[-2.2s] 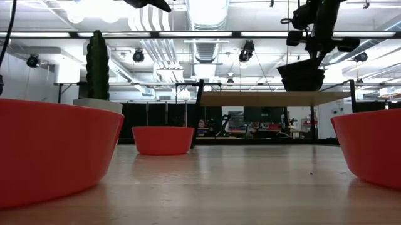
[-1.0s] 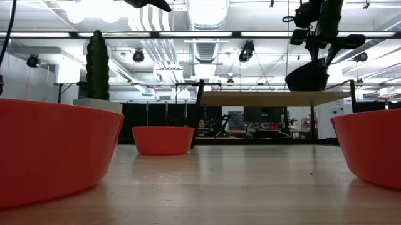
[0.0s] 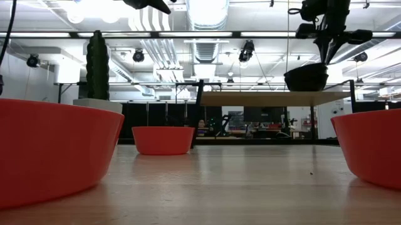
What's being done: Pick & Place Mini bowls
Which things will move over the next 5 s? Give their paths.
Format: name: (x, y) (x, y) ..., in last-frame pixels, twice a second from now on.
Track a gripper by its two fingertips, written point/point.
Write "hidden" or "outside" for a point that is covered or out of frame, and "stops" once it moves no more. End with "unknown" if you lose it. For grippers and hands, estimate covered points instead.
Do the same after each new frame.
red mini bowl: (163, 140) (163, 140) (163, 140) (163, 140) (163, 140) (161, 140) (154, 124) (166, 60) (161, 57) (157, 55) (152, 51)
robot's left gripper: (167, 9)/outside (163, 18)/(168, 9) (147, 56)/(153, 50) (141, 93)/(149, 88) (138, 117)/(147, 112) (133, 141)/(142, 138) (138, 135)/(139, 135) (158, 68)/(158, 68) (142, 61)/(142, 61) (143, 66)/(143, 66) (141, 62)/(141, 62)
robot's right gripper: (323, 65)/(325, 65) (324, 63)/(324, 63) (306, 42)/(309, 43) (277, 4)/(280, 9) outside outside outside outside/(232, 4) (202, 31)/(214, 47) (183, 47)/(195, 62) (181, 48)/(191, 61)

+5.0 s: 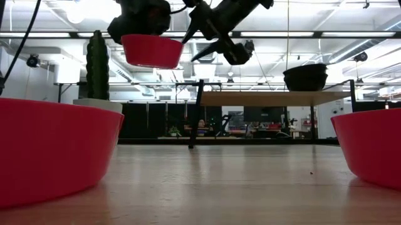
red mini bowl: (152, 51) (159, 39) (166, 38) (202, 44) (228, 58) (235, 75) (229, 84) (224, 86) stops
robot's left gripper: (141, 62)/(141, 62) (146, 51)/(147, 51) (158, 44)/(162, 38) (171, 14)/(176, 6) (158, 31)/(162, 22) (141, 58)/(145, 50) (122, 69)/(125, 60) (119, 64)/(122, 54) (105, 71)/(107, 61) (95, 65)/(95, 50) (90, 66)/(89, 47)
robot's right gripper: (181, 48)/(191, 61) (185, 45)/(187, 49) (191, 53)/(191, 54) (214, 54)/(214, 54) (247, 64)/(247, 65) (251, 79)/(251, 79) (244, 86)/(244, 86) (236, 81)/(243, 84) (237, 51)/(246, 56) (243, 17)/(250, 25) outside

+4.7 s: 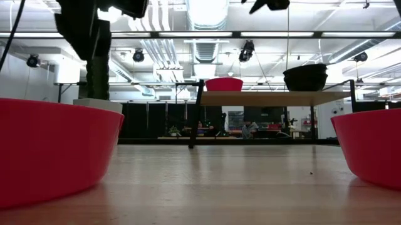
red mini bowl: (44, 151) (44, 151) (47, 151) (102, 102) (157, 54) (171, 37) (175, 29) (179, 21) (185, 23) (203, 39) (224, 57)
robot's left gripper: (91, 57)/(89, 38) (90, 95)/(89, 82) (76, 147)/(73, 144) (85, 118)/(85, 118) (142, 51)/(142, 51) (158, 18)/(158, 18) (158, 13)/(158, 13) (160, 10)/(160, 10) outside outside outside
robot's right gripper: (244, 4)/(251, 14) outside outside outside outside outside/(211, 5) (197, 5)/(203, 10) (199, 19)/(199, 19) (202, 26)/(202, 26) (222, 48)/(222, 48) (240, 61)/(240, 61)

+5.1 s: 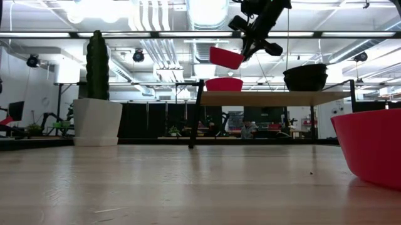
red mini bowl: (226, 58) (225, 77) (227, 83) stops
red mini bowl: (386, 148) (386, 148) (386, 148) (386, 148) (386, 148) (386, 148) (386, 148) (386, 148) (389, 138) (316, 85) (233, 39)
robot's left gripper: outside outside outside outside outside outside outside (154, 2)/outside stops
robot's right gripper: (241, 61)/(241, 61) (241, 79)/(241, 79) (242, 82)/(245, 83) (237, 60)/(245, 65) (255, 36)/(260, 43) (312, 43)/(306, 53) (375, 73)/(359, 84) outside outside (322, 92)/(322, 92) (250, 51)/(250, 51)

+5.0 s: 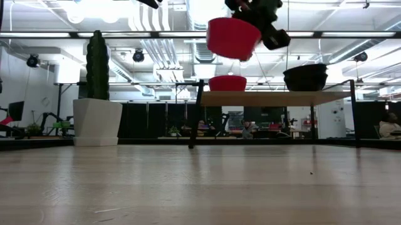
red mini bowl: (233, 39) (221, 47) (227, 68) (229, 76) (230, 80) stops
robot's left gripper: (155, 4)/outside (155, 5)/(159, 0) outside outside outside outside outside outside (108, 2)/(108, 2) (101, 14)/(101, 14) (93, 14)/(93, 14)
robot's right gripper: (250, 51)/(250, 51) (235, 54)/(235, 54) (243, 76)/(243, 76) (242, 85)/(242, 85) (239, 76)/(246, 80) (227, 46)/(228, 47) outside outside outside (299, 14)/(299, 14) (316, 25)/(316, 26)

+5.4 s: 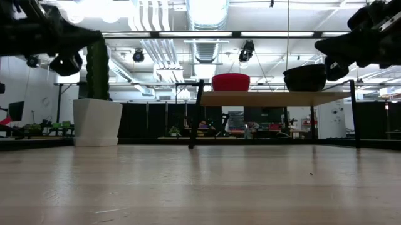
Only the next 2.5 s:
robot's left gripper: (97, 32)/(97, 32) (99, 60)/(99, 60) stops

